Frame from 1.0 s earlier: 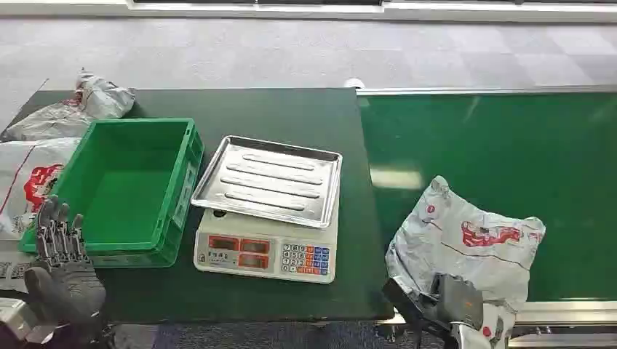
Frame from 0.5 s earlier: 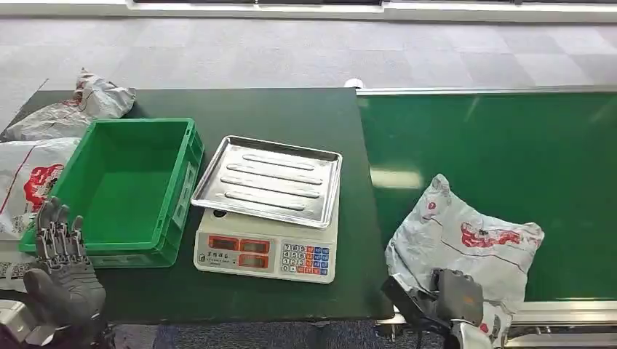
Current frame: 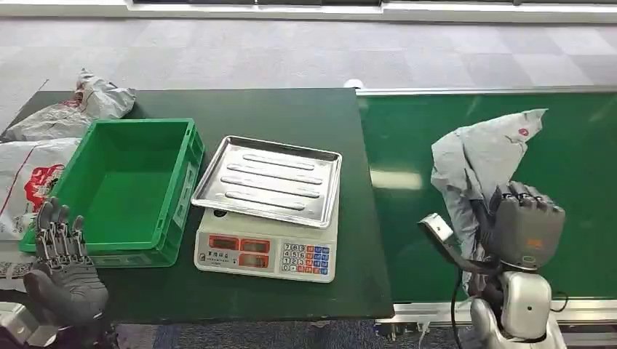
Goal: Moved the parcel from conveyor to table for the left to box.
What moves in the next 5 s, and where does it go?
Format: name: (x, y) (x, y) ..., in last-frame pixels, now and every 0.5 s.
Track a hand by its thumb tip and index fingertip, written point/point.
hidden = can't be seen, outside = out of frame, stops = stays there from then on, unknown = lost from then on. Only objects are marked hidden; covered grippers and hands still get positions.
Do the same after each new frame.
white plastic parcel with red print: (484, 191) (453, 82) (335, 77) (225, 173) (257, 177) (265, 175) (265, 179) (269, 188) stops
left robot hand: (31, 277)/(44, 206) (46, 269)/(61, 198) (63, 247)/(79, 178) (40, 242)/(58, 173) (24, 251)/(38, 181) (34, 244)/(43, 176) (37, 247)/(42, 177) (37, 242)/(43, 172) (154, 218)/(139, 144) (248, 211)/(241, 146) (262, 212)/(278, 167)
right robot hand: (476, 202)/(500, 190) (459, 108)/(477, 91) (326, 96)/(338, 69) (223, 158)/(226, 141) (239, 196)/(232, 166) (255, 190)/(256, 142) (317, 168)/(369, 105) (471, 207)/(599, 155) (611, 256)/(616, 260) (609, 237)/(616, 236) (575, 212)/(616, 198)

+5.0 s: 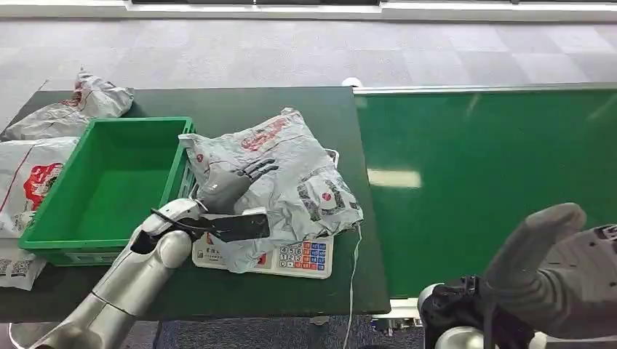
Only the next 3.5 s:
white plastic parcel with red print: (270, 188) (290, 192) (296, 190) (285, 181) (261, 175) (210, 166) (153, 155) (96, 145)
left robot hand: (262, 212)/(278, 167) (295, 225)/(310, 187) (301, 223)/(313, 200) (292, 210)/(302, 191) (266, 197)/(275, 176) (217, 184)/(221, 162) (163, 170)/(161, 149) (109, 157)/(101, 136)
right robot hand: (575, 212)/(616, 198) (537, 199)/(616, 171) (516, 194)/(616, 160) (511, 201)/(616, 166) (514, 208)/(616, 173) stops

